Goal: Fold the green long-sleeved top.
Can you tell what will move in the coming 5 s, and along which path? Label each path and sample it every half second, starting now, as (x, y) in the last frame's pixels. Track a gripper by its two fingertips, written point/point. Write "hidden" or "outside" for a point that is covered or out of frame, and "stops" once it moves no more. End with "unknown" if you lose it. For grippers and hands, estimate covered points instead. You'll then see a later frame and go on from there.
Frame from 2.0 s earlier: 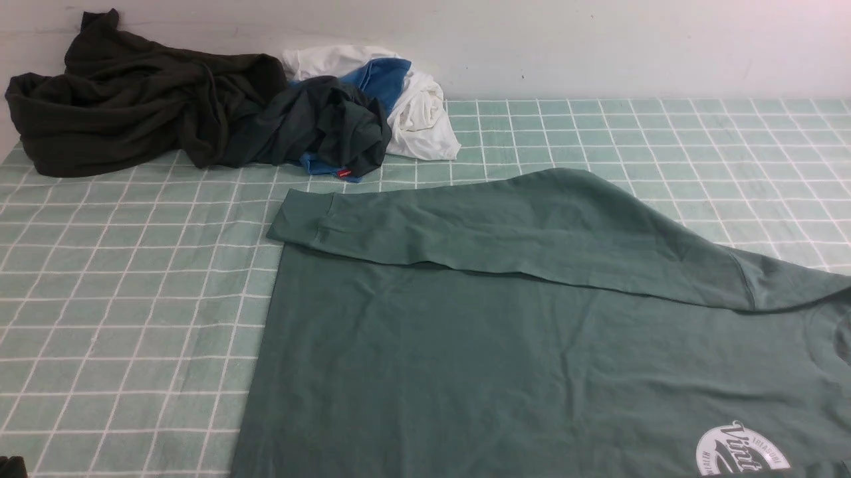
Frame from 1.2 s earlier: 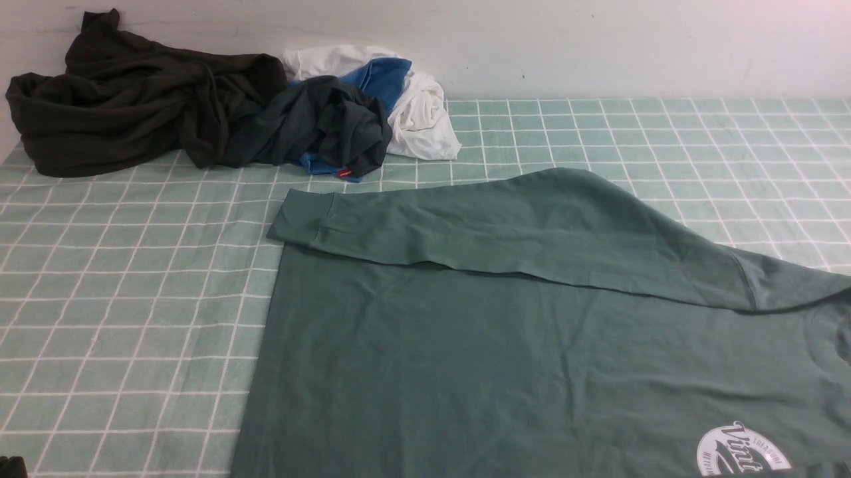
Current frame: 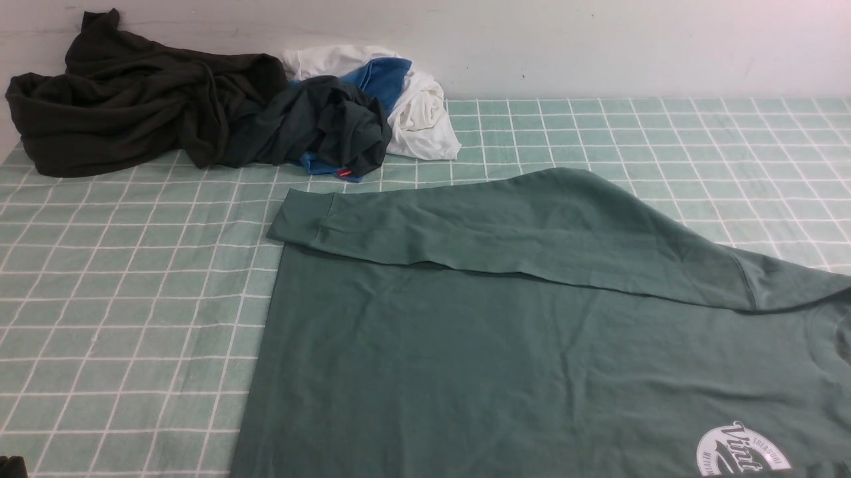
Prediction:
robot's left gripper: (18, 473)/(18, 473) (19, 468)/(19, 468) (68, 455)/(68, 455) (76, 431)/(76, 431) (72, 349)/(72, 349) (147, 467)/(149, 469) outside outside (309, 393)/(310, 395) (361, 237)/(363, 239) (347, 229)/(359, 241)
robot's right gripper: outside outside outside outside outside (760, 473)/(760, 473) (741, 469)/(741, 469) (737, 466)/(737, 466) (770, 450)/(770, 450) (838, 412)/(838, 412) (829, 401)/(829, 401)

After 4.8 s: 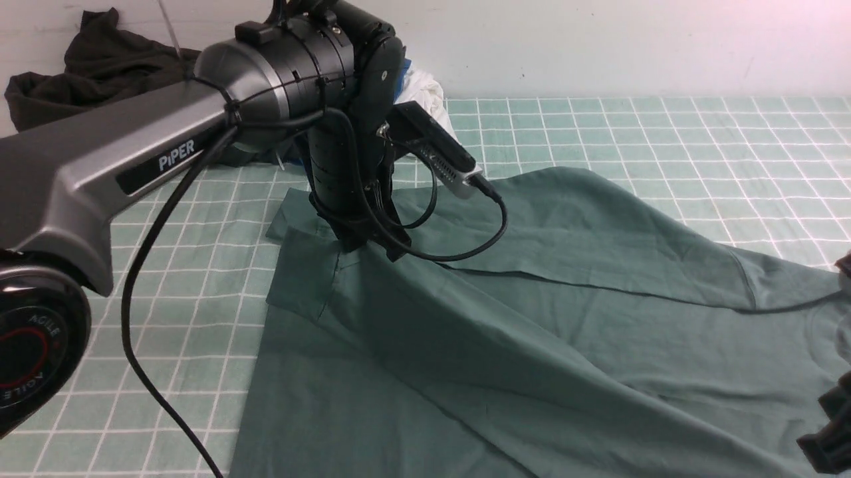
green long-sleeved top: (533, 344) (533, 344) (533, 344) (533, 342) (532, 340) (535, 347) (537, 353) (537, 353) (537, 353) (537, 353) (523, 360)
robot's left gripper: (353, 241)/(355, 244) (285, 200)/(320, 219) (269, 221)/(304, 224) (290, 215)/(291, 216) (400, 68)/(401, 69) (321, 170)/(324, 171) (234, 377)/(279, 398) outside outside outside outside
robot's right gripper: (837, 410)/(837, 410) (795, 363)/(795, 363) (734, 309)/(734, 309) (733, 309)/(733, 309) (744, 306)/(744, 306) outside outside (842, 423)/(842, 423) (842, 423)/(842, 423) (842, 423)/(842, 423) outside

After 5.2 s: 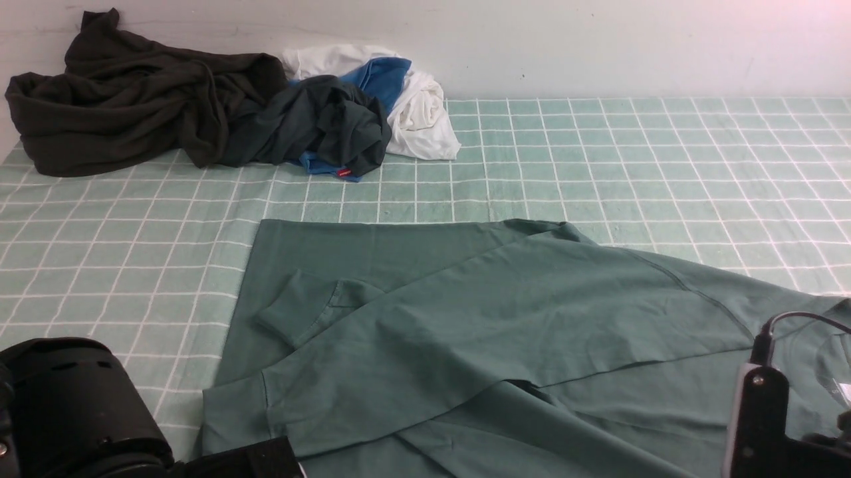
green long-sleeved top: (513, 364) (513, 364) (505, 360) (495, 316) (511, 291) (519, 295) (519, 295) (519, 295) (565, 292) (487, 283) (471, 300)
robot's left gripper: outside outside outside (210, 208)/(212, 210) (248, 183)/(264, 197) (238, 146)/(274, 161) (256, 320)/(256, 320) (230, 321)/(230, 321) (185, 214)/(185, 214) (67, 134)/(67, 134) outside
robot's right gripper: outside outside outside/(787, 477) (728, 201)/(730, 198) (675, 195)/(688, 183) (799, 194)/(844, 189) (842, 327)/outside (830, 325)/outside outside (460, 108)/(464, 107) (347, 209)/(382, 188)

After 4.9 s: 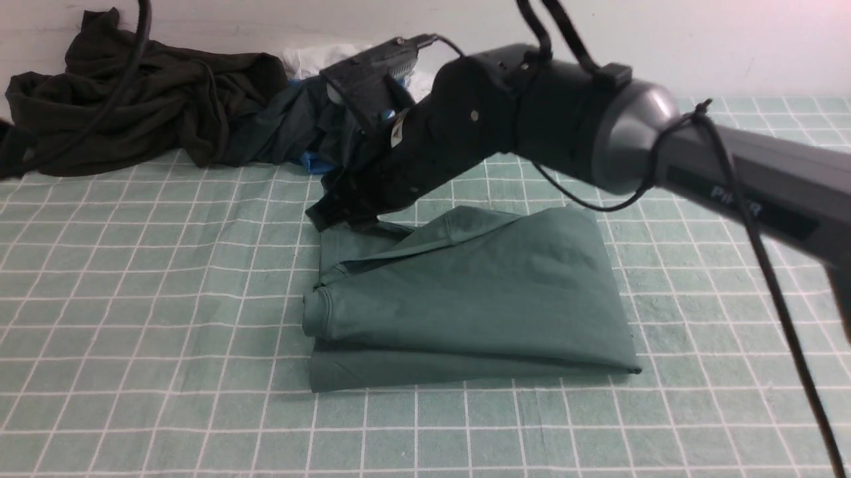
robot's left gripper: outside outside outside outside outside outside outside outside outside outside (18, 475)/(19, 475)
robot's right gripper: (328, 216)/(355, 200) (428, 255)/(462, 236) (574, 170)/(580, 166) (786, 206)/(786, 206) (788, 219)/(788, 219) outside outside outside stops

